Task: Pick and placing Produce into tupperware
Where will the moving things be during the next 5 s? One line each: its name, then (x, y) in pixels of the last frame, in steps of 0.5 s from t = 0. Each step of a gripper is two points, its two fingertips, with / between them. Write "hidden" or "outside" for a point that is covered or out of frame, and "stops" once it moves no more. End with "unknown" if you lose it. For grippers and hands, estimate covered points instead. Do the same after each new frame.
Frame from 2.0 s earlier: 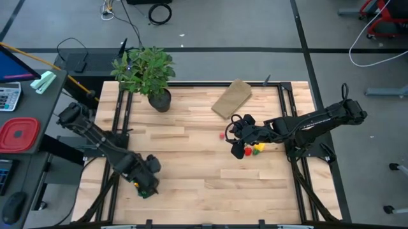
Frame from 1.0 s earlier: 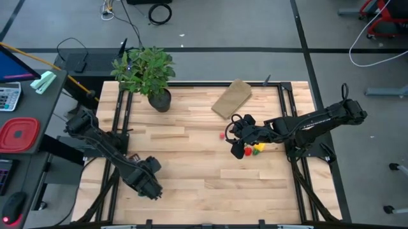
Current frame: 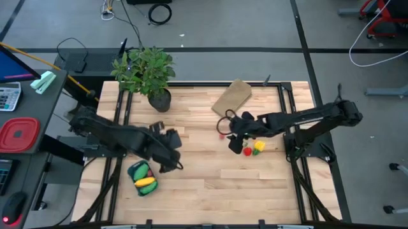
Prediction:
small pink round fruit: (222, 136) (222, 136) hidden hidden (202, 142) (187, 152) (165, 170) (154, 179) (151, 181) (146, 184) (141, 188)
robot's left gripper: (172, 144)/(174, 148) (179, 118)/(180, 122) (177, 109)/(179, 119) (177, 110)/(179, 118) (177, 111)/(179, 117) (177, 101)/(178, 105) (177, 89)/(178, 93) stops
robot's right gripper: (227, 138)/(230, 130) (222, 135)/(226, 129) (221, 140)/(225, 134) (219, 140)/(223, 134) (216, 139)/(218, 137) (188, 153)/(188, 151) (160, 174)/(160, 171) (153, 187)/(153, 184) (150, 185)/(150, 183) (151, 189)/(150, 185) (151, 188)/(150, 179)

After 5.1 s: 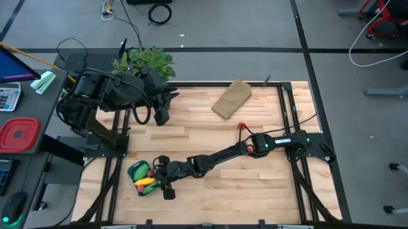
dark teal plastic container: (143, 178) (143, 178) (143, 178) (143, 178) (143, 178) (143, 178) (143, 178) (148, 177) (162, 175) (175, 173) (184, 171)
small pink round fruit: (140, 188) (140, 188) (140, 188) hidden hidden (140, 188) (140, 188) (145, 187) (157, 182) (168, 178) (175, 175)
long yellow toy vegetable: (145, 182) (145, 182) (145, 182) (145, 182) (145, 182) (145, 182) (145, 182) (150, 181) (163, 178) (175, 176) (183, 174)
plump green toy vegetable: (141, 172) (141, 172) (141, 172) hidden hidden (141, 172) (141, 172) (147, 171) (162, 168) (178, 166) (187, 165)
green toy cucumber: (149, 188) (149, 188) (149, 188) (149, 188) (149, 188) (149, 188) (149, 188) (153, 188) (164, 186) (174, 184) (180, 183)
small reddish toy fruit: (149, 173) (149, 173) (149, 173) (149, 173) (149, 173) (149, 173) (149, 173) (155, 173) (169, 173) (183, 173) (191, 172)
robot's left gripper: (177, 89)/(179, 93) (168, 115)/(169, 118) (159, 151)/(159, 151) (141, 168)/(141, 168) (139, 176)/(140, 176) (127, 189)/(127, 189) (128, 191)/(128, 191) (131, 187)/(132, 187) (141, 178)/(141, 178) (166, 169)/(166, 169) (175, 160)/(175, 161)
robot's right gripper: (150, 187)/(150, 178) (162, 178)/(161, 172) (207, 149)/(207, 149) (228, 130)/(228, 130) (224, 133)/(224, 133) stops

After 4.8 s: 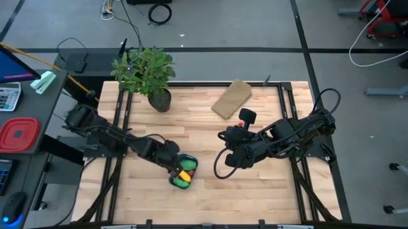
robot's left gripper: (174, 164)/(175, 164) (187, 149)/(187, 149) (202, 116)/(203, 119) (199, 108)/(200, 113) (198, 107)/(199, 112) stops
robot's right gripper: (223, 133)/(223, 133) (232, 138)/(232, 138) (245, 149)/(245, 147) (261, 152)/(261, 144) (265, 150)/(263, 143) (261, 147)/(258, 140) (256, 146)/(254, 138) (260, 146)/(257, 138) (264, 151)/(257, 141) (265, 151)/(257, 143) (265, 151)/(256, 144)

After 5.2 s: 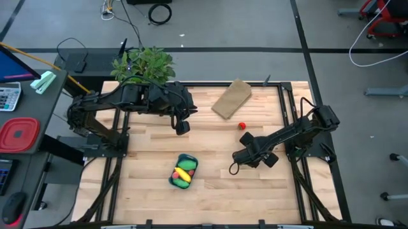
yellow toy pepper with green stem: hidden hidden hidden hidden hidden hidden hidden (197, 166) (184, 172) (188, 171) (188, 172)
robot's left gripper: (196, 108)/(197, 111) (196, 108)/(197, 111) (196, 108)/(197, 111) (196, 108)/(197, 111) (196, 108)/(197, 111) (196, 108)/(197, 111) (196, 108)/(197, 111) (197, 89)/(198, 92) (193, 84)/(196, 91) stops
robot's right gripper: (262, 152)/(254, 145) (270, 151)/(262, 143) (267, 152)/(259, 144) (265, 153)/(257, 145) (264, 153)/(258, 145) (261, 153)/(256, 146) (229, 159)/(225, 151) (194, 174)/(191, 164) (181, 177)/(179, 168) (192, 179)/(188, 171) (189, 176)/(184, 166)

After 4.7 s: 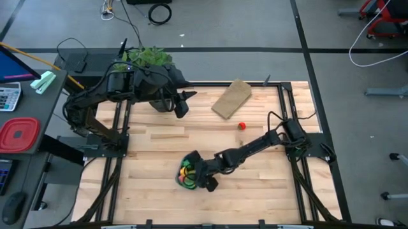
robot's right gripper: (193, 178)/(188, 171) (190, 176)/(185, 165) (191, 174)/(187, 163) (219, 160)/(220, 149) (236, 152)/(243, 146) (237, 152)/(245, 147) (239, 151)/(247, 147) (241, 150)/(249, 146) (238, 152)/(246, 148) (237, 153)/(245, 148) (236, 153)/(242, 149)

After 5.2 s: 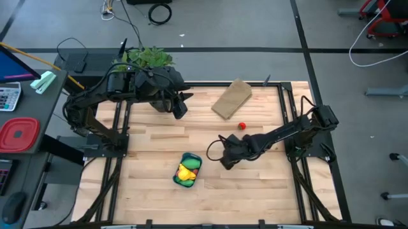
red toy strawberry: hidden (204, 150) (196, 160) (190, 169) (192, 171) stops
robot's right gripper: (227, 155)/(233, 149) (200, 156)/(203, 148) (194, 165)/(196, 158) (188, 173)/(189, 164) (196, 171)/(198, 161) (226, 140)/(230, 131) (246, 129)/(248, 121) (248, 126)/(246, 118) (245, 129)/(242, 121) stops

